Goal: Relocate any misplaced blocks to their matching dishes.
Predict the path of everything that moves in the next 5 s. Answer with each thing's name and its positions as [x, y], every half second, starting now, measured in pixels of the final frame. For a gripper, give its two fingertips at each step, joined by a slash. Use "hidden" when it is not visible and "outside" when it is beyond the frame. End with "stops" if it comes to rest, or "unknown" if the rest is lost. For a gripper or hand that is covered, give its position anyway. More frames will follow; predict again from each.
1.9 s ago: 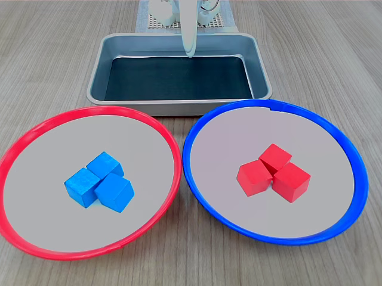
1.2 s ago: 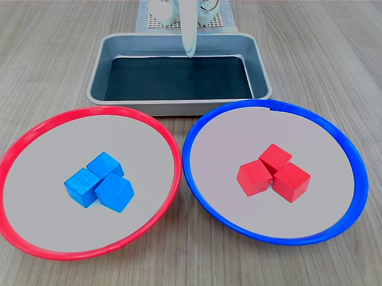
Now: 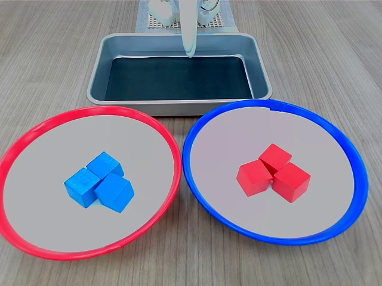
white robot gripper: [189, 51]/[190, 56] [189, 51]/[190, 56] [189, 51]/[190, 56] [189, 51]/[190, 56] [170, 51]/[173, 55] [132, 55]/[140, 58] [103, 110]/[119, 105] [103, 157]/[131, 137] [103, 177]/[133, 151] [97, 196]/[128, 167] [94, 212]/[127, 176]

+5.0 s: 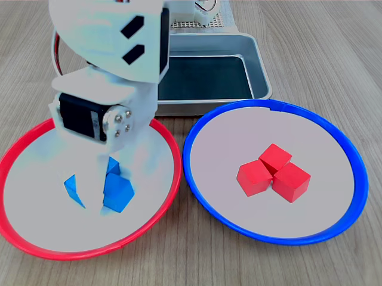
blue cube: [115, 192] [113, 193] [123, 188] [173, 177] [222, 167] [248, 181] [273, 196] [273, 196] [273, 196] [273, 196] [270, 199]
white robot gripper: [94, 212]/[127, 176] [90, 216]/[123, 178] [109, 203]/[131, 174] [162, 195]/[177, 167] [215, 187]/[223, 160] [250, 209]/[236, 174] [285, 231]/[249, 189] [275, 156]/[241, 122] [324, 149]/[270, 119] [309, 158]/[260, 127] [297, 162]/[258, 135]

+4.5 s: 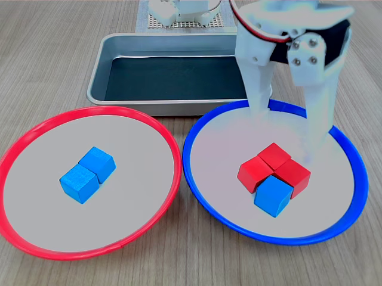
blue cube: [273, 196] [270, 199] [266, 201] stops
red cube: [274, 159] [269, 157] [265, 155] [266, 147] [219, 136] [157, 145] [117, 174] [101, 202] stops
red cube: [292, 178] [288, 182] [284, 186] stops
white robot gripper: [309, 158]/[260, 127] [297, 162]/[258, 135] [285, 167]/[256, 142] [282, 161]/[255, 137] [234, 153]/[209, 126] [169, 163]/[150, 134] [126, 191]/[110, 160] [102, 216]/[85, 189] [102, 189]/[82, 169] [105, 158]/[81, 144] [110, 162]/[83, 147]

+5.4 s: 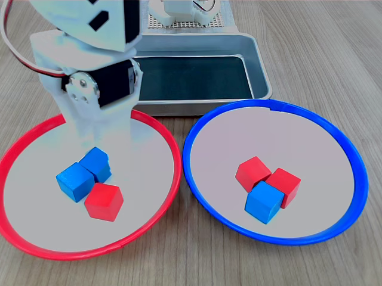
blue cube: [97, 165] [97, 165] [96, 164] [140, 134] [209, 128] [227, 160] [228, 179] [237, 180] stops
white robot gripper: [118, 176]/[87, 151] [112, 176]/[88, 153] [109, 178]/[88, 153] [154, 150]/[132, 123] [223, 143]/[199, 116] [240, 176]/[217, 147] [235, 198]/[206, 168] [254, 186]/[213, 161] [290, 149]/[239, 129] [331, 157]/[272, 137] [319, 169]/[264, 143]

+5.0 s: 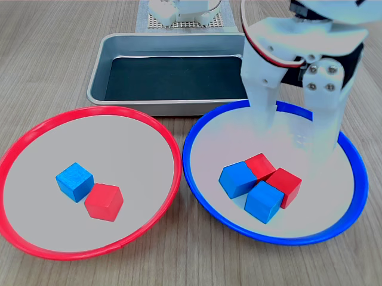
blue cube: [238, 179] [237, 181] [229, 186] stops
red cube: [284, 188] [284, 188] [282, 187] [276, 180] [244, 144] [199, 116] [125, 149] [114, 168] [117, 174] [121, 176] [122, 177]
red cube: [258, 170] [257, 171] [247, 179] [242, 176] [243, 173] stops
white robot gripper: [319, 169]/[264, 143] [320, 185]/[267, 158] [308, 189]/[258, 167] [295, 190]/[257, 167] [262, 156]/[229, 136] [216, 127]/[186, 112] [138, 161]/[114, 137] [128, 179]/[104, 153] [132, 186]/[106, 159] [138, 188]/[106, 161] [126, 161]/[87, 140]

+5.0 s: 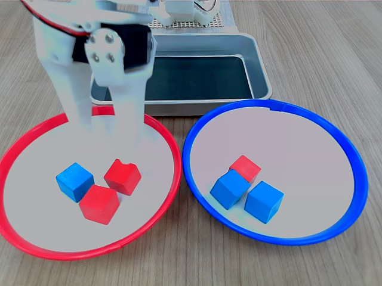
blue cube: [75, 182] [75, 182] [75, 182] [75, 182] [71, 180] [69, 179] [67, 177] [125, 171] [198, 162] [271, 154] [298, 169]
red cube: [99, 204] [99, 204] [99, 204] [99, 204] [99, 204] [99, 204] [99, 204] [101, 205] [104, 205] stops
white robot gripper: [126, 161]/[87, 140] [110, 144]/[66, 134] [109, 165]/[69, 151] [101, 179]/[61, 159] [87, 186]/[55, 165] [83, 187]/[55, 165] [80, 189]/[56, 165] [139, 183]/[114, 160] [213, 176]/[186, 153] [287, 169]/[258, 147] [313, 185]/[280, 159]

